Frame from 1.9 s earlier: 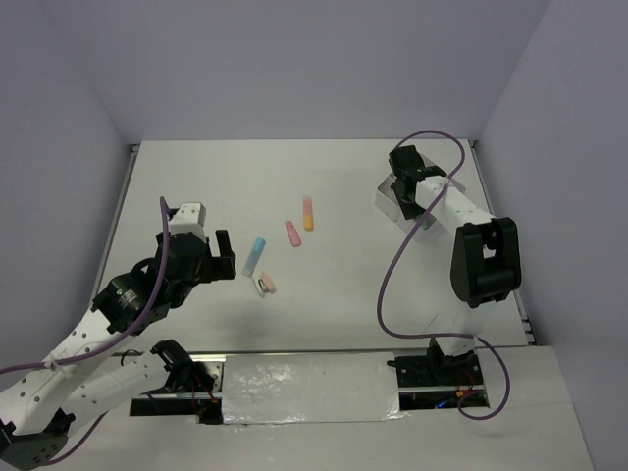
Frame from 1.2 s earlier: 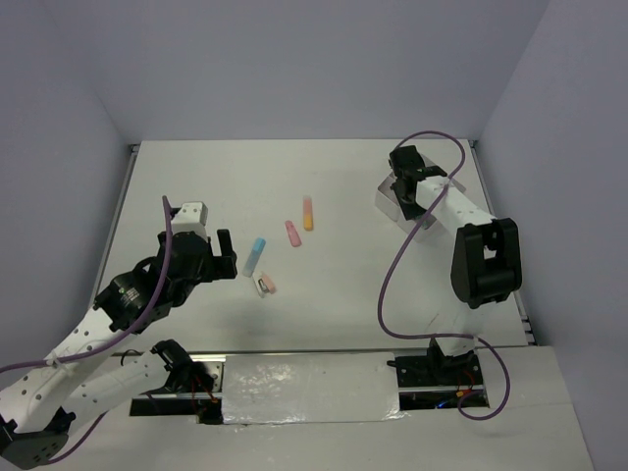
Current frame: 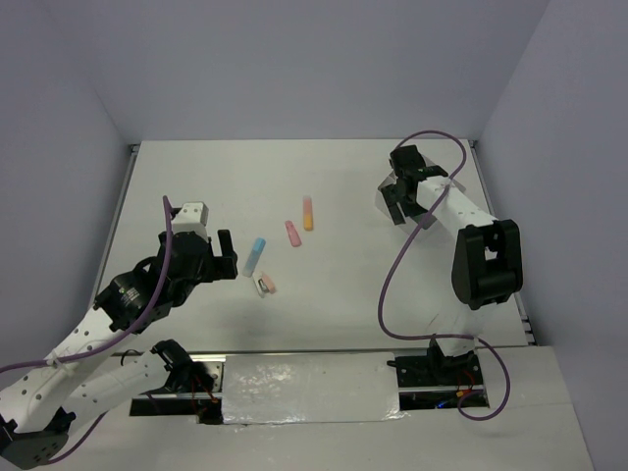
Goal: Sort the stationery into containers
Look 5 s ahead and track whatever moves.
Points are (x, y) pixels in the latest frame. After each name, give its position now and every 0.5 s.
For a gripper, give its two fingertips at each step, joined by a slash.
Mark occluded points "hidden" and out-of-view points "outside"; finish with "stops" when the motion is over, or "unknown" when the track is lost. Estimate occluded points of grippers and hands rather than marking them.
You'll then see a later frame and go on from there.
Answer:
small pink correction tape: (292, 234) (292, 234) (292, 234) (292, 234) (290, 234) (286, 246) (311, 261) (338, 258) (368, 235) (397, 214) hidden
robot's left gripper: (198, 255)/(235, 255) (199, 255)/(236, 255) (243, 240)/(277, 234) (274, 239)/(300, 233) (279, 239)/(299, 235) (280, 253)/(288, 252) (310, 260)/(317, 263) (327, 267)/(332, 273) (319, 255)/(339, 273) (272, 252)/(303, 261) (256, 269)/(286, 278)
robot's right gripper: (406, 221)/(436, 209) (388, 196)/(421, 184) (366, 217)/(399, 217) (365, 255)/(393, 255) (363, 263)/(389, 261) (355, 263)/(381, 261) (344, 243)/(361, 247) (329, 251)/(339, 253) (329, 250)/(332, 250) (410, 199)/(413, 201) (421, 183)/(424, 185)

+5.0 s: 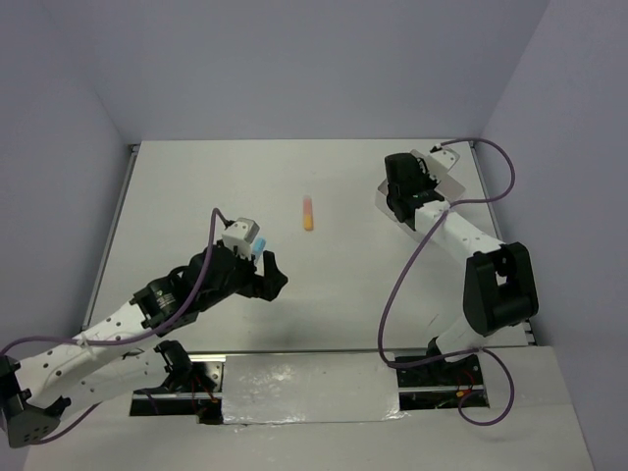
blue highlighter: (254, 257) (254, 257) (254, 257) (254, 257) hidden (254, 257) (252, 257) hidden (262, 233) (276, 246) (292, 254)
robot's left gripper: (256, 268)/(286, 278) (260, 273)/(288, 283) (260, 273)/(289, 284) (260, 273)/(288, 284) (257, 253)/(290, 255) (239, 257)/(264, 253) (237, 260)/(257, 258) (246, 261)/(248, 260) (241, 248)/(249, 246) (274, 250)/(280, 253) (289, 259)/(294, 263)
robot's right gripper: (421, 184)/(423, 186) (428, 188)/(431, 190) (431, 196)/(434, 198) (424, 195)/(435, 204) (371, 186)/(393, 196) (331, 249)/(351, 250) (322, 259)/(342, 258) (317, 260)/(337, 258) (314, 250)/(333, 248) (298, 233)/(317, 231) (287, 236)/(299, 235)

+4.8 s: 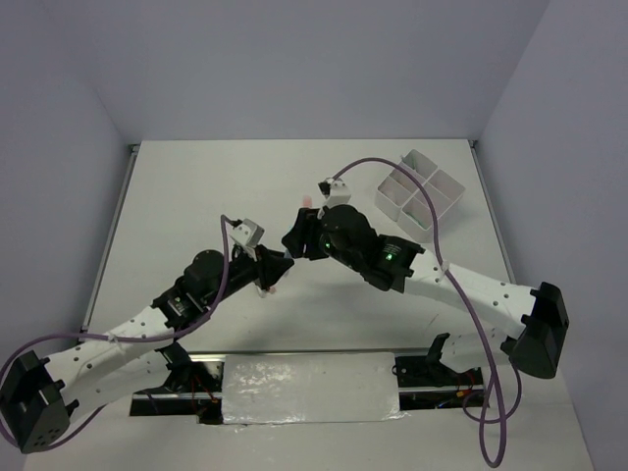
blue highlighter: (287, 258) (298, 249) (305, 243) hidden hidden hidden hidden hidden hidden hidden hidden
orange highlighter: (308, 213) (308, 213) (308, 213) (308, 213) (308, 213) (308, 213) (308, 213) (308, 213) hidden (308, 213) (317, 226)
robot's left gripper: (287, 256)/(292, 260) (285, 258)/(295, 266) (241, 239)/(275, 241) (216, 258)/(251, 263) (221, 262)/(256, 267) (222, 263)/(257, 269) (227, 264)/(261, 270) (277, 236)/(307, 238) (293, 217)/(317, 220) (301, 223)/(307, 224) (293, 241)/(301, 242)
robot's right gripper: (284, 239)/(300, 237) (286, 238)/(292, 238) (372, 186)/(378, 189) (438, 165)/(442, 169) (450, 168)/(454, 173) (450, 178)/(454, 183) (440, 169)/(453, 183) (384, 178)/(403, 189) (367, 222)/(383, 228) stops

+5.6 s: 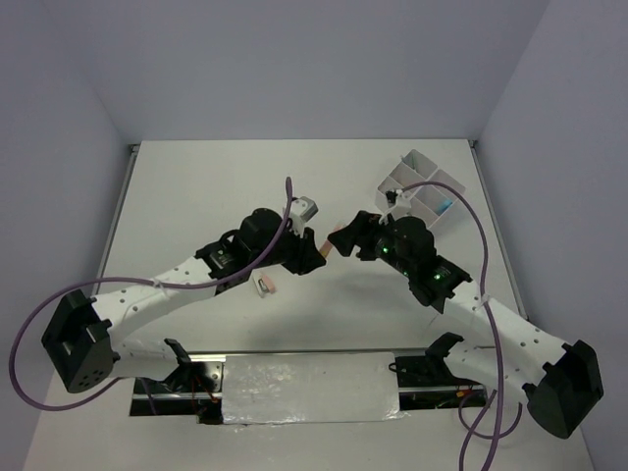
orange highlighter: (330, 243) (336, 246) (342, 248) (326, 253) (315, 258) (319, 277) (324, 293) (326, 296) (328, 299) (326, 293) (321, 282)
robot's left gripper: (318, 256)/(324, 260) (320, 258)/(326, 263) (315, 249)/(334, 268) (320, 258)/(330, 271) (319, 264)/(328, 281) (307, 251)/(322, 277) (316, 253)/(325, 275) (327, 267)/(329, 274) (327, 268)/(328, 274) (327, 258)/(328, 263) (326, 245)/(328, 247)
robot's right gripper: (329, 235)/(349, 237) (326, 234)/(328, 234) (340, 236)/(342, 236) (317, 240)/(319, 238) (308, 248)/(309, 246) (310, 263)/(310, 261) (316, 288)/(316, 285) (317, 290)/(317, 287) (317, 291)/(317, 289) (314, 280)/(314, 278) (308, 267)/(309, 264)

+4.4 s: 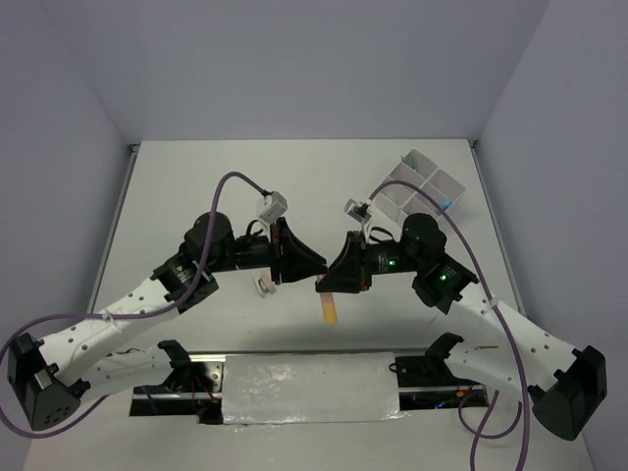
orange highlighter: (327, 295) (323, 285) (319, 276) (315, 273) (312, 263) (308, 257) (303, 252) (298, 243) stops
robot's left gripper: (326, 264)/(328, 269) (326, 245)/(328, 247) (324, 245)/(327, 247) (318, 244)/(321, 246) (310, 228)/(313, 229) (298, 223)/(301, 225) (288, 225)/(289, 227) (273, 214)/(274, 216) (270, 212)/(271, 214) (270, 214)/(270, 216) (266, 215)/(266, 217)
robot's right gripper: (315, 285)/(315, 283) (309, 267)/(309, 264) (306, 266)/(307, 258) (307, 267)/(309, 255) (316, 287)/(314, 271) (319, 286)/(317, 266) (325, 277)/(324, 255) (324, 266)/(325, 249) (315, 259)/(316, 247) (307, 257)/(307, 251) (305, 256)/(305, 250)

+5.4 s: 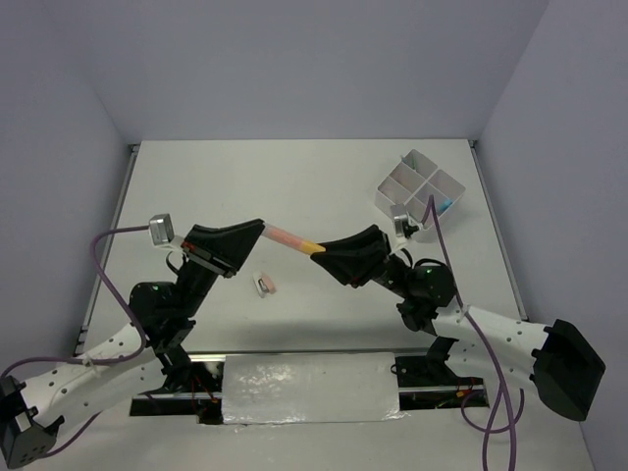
orange highlighter: (293, 240) (287, 237) (284, 238) (353, 214) (425, 200) (446, 199) (441, 199) (437, 199) (435, 203) (435, 203) hidden
robot's left gripper: (262, 220)/(262, 222) (254, 219)/(255, 220) (254, 219)/(262, 222) (217, 219)/(242, 201) (228, 253)/(263, 253) (226, 260)/(261, 262) (230, 260)/(264, 264) (234, 261)/(268, 265) (237, 266)/(270, 271) (233, 275)/(267, 270) (237, 284)/(268, 273)
robot's right gripper: (312, 252)/(312, 246) (307, 243)/(308, 237) (297, 246)/(298, 241) (369, 197)/(374, 199) (426, 190)/(431, 194) (442, 195)/(447, 200) (441, 192)/(445, 196) (441, 192)/(445, 197) (441, 179)/(452, 192) (369, 193)/(394, 207) (349, 236)/(374, 243)

